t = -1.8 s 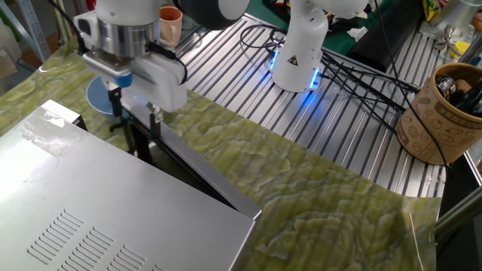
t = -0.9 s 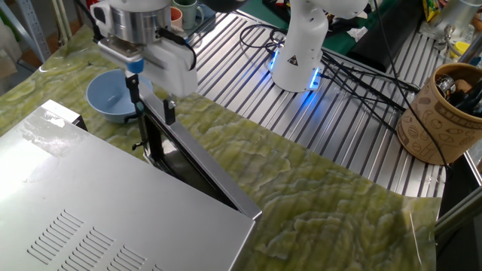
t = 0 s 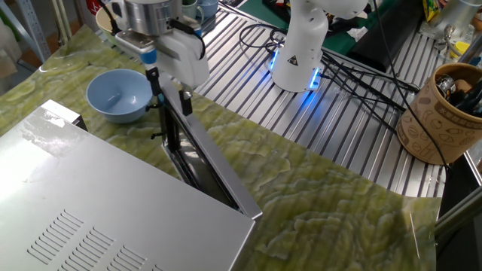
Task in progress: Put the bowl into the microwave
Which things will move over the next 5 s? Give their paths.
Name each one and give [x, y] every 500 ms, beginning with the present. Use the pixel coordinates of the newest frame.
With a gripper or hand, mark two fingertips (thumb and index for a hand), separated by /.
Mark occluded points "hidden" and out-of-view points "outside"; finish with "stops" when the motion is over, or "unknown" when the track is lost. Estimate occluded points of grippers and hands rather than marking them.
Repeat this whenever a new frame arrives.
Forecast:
silver microwave door: [200, 153] [210, 152] [215, 151] [220, 149] [216, 150] [209, 152] [209, 152] [211, 151] [214, 151] [221, 149] [227, 148]
gripper: [157, 97]/[185, 114] [171, 93]/[196, 111] [189, 88]/[211, 107] [200, 84]/[223, 102] [195, 83]/[218, 101] [162, 83]/[184, 103] [151, 88]/[172, 107] [164, 90]/[183, 109] [172, 91]/[190, 110] [194, 87]/[210, 106] [202, 85]/[217, 104]

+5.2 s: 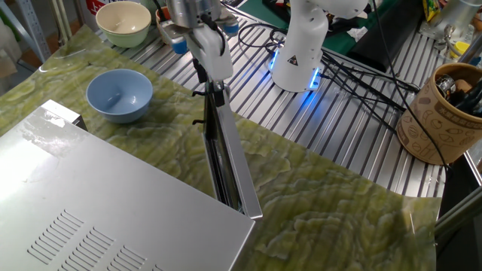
gripper: [204, 84]/[219, 105] [203, 87]/[217, 109] [201, 86]/[216, 111] [201, 86]/[216, 111] [197, 86]/[216, 111] [192, 86]/[216, 110] stops

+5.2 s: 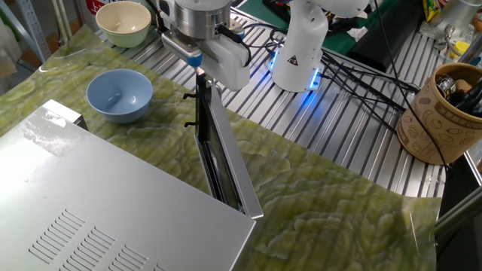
gripper: [192, 89]/[219, 110] [206, 99]/[206, 99] [211, 101]/[211, 101] [211, 101]/[211, 101] [210, 102]/[210, 102] [210, 102]/[210, 102] [208, 102]/[208, 102] [208, 102]/[208, 102] [206, 102]/[206, 102] [206, 102]/[206, 102] [183, 109]/[183, 109]

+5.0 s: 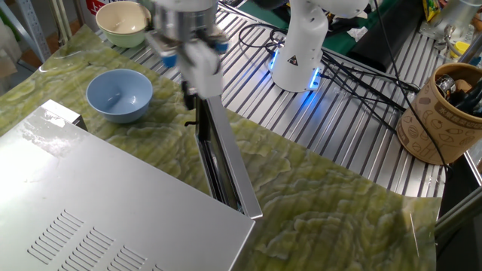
silver microwave door: [222, 150] [219, 150] [218, 151] [218, 151] [218, 151] [218, 151] [218, 151] [218, 151] [219, 150] [221, 150] [234, 147]
gripper: [188, 108]/[188, 108] [172, 114]/[172, 114] [177, 113]/[177, 113] [178, 113]/[178, 113] [179, 118]/[179, 118] [184, 123]/[184, 123] [193, 118]/[193, 118] [194, 121]/[194, 121] [193, 122]/[193, 122] [196, 121]/[196, 121] [216, 117]/[216, 117]

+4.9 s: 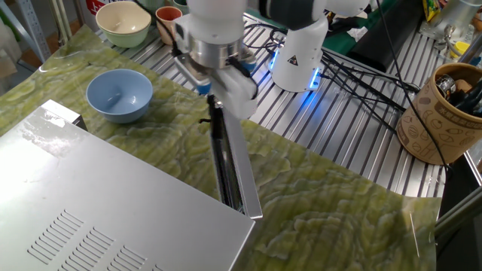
silver microwave door: [231, 148] [243, 146] [248, 145] [252, 145] [258, 145] [264, 145] [265, 145] [265, 145] [266, 145] [267, 145] [270, 145]
gripper: [211, 118]/[211, 118] [228, 114]/[228, 114] [232, 113]/[232, 113] [245, 110]/[245, 110] [248, 109]/[248, 109] [248, 109]/[248, 109] [242, 111]/[242, 111] [222, 106]/[222, 106] [197, 94]/[197, 94] [184, 87]/[184, 87] [175, 88]/[175, 88]

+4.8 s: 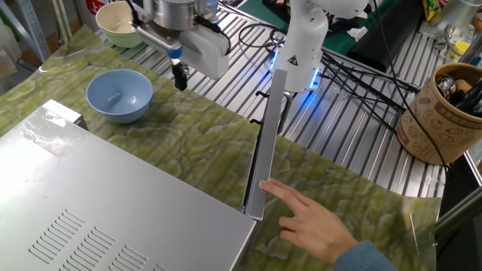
silver microwave door: [267, 145] [276, 146] [285, 148] [294, 150] [298, 152] [297, 151] [290, 148] [285, 147] [281, 146] stops
human hand: [300, 215]/[270, 179] [302, 216]/[272, 180] [303, 216]/[274, 181] [305, 217]/[276, 181] [308, 221]/[281, 184] [310, 224]/[284, 187] [309, 224]/[278, 187] [307, 223]/[271, 185] [307, 222]/[272, 185] [311, 220]/[280, 186] outside
gripper: [181, 87]/[181, 87] [172, 88]/[172, 88] [164, 86]/[164, 86] [162, 85]/[162, 85] [160, 84]/[160, 84] [160, 84]/[160, 84] [159, 83]/[159, 83] [149, 82]/[149, 82] [147, 84]/[147, 84] stops

